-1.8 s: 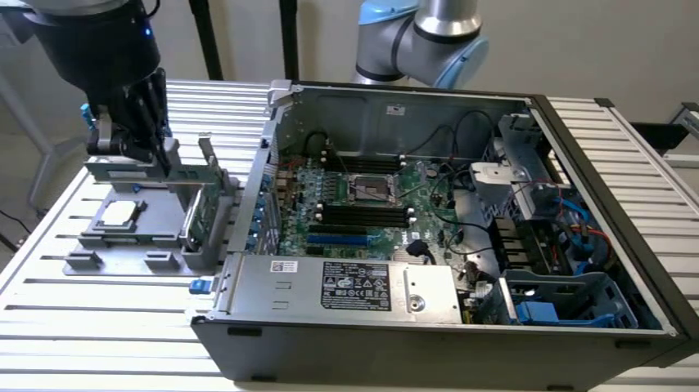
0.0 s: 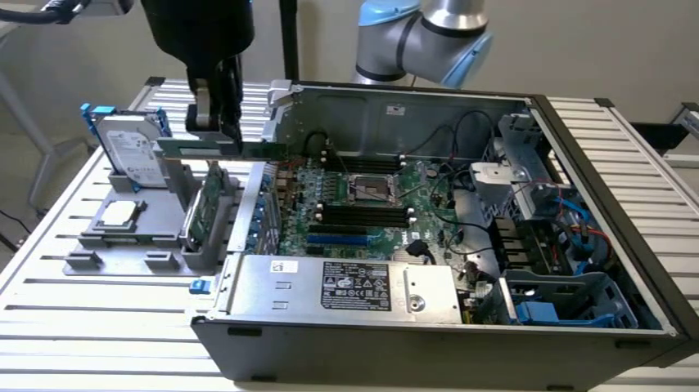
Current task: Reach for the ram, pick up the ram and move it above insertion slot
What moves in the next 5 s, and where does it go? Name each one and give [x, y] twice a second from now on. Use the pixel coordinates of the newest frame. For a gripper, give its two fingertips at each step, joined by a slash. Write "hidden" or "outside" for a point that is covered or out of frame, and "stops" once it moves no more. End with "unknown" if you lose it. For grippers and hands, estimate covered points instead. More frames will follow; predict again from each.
green RAM stick: [221, 150] [240, 150] [259, 150] [280, 151] [302, 152] [324, 153] [345, 153] [354, 150] [359, 146] [364, 142] [366, 139]
gripper: [237, 151]/[237, 153] [259, 150]/[259, 152] [281, 150]/[281, 152] [302, 151]/[302, 153] [323, 152]/[324, 155] [344, 154]/[344, 157] [363, 155]/[364, 157] [376, 151]/[377, 153] [381, 145]/[381, 147] stops

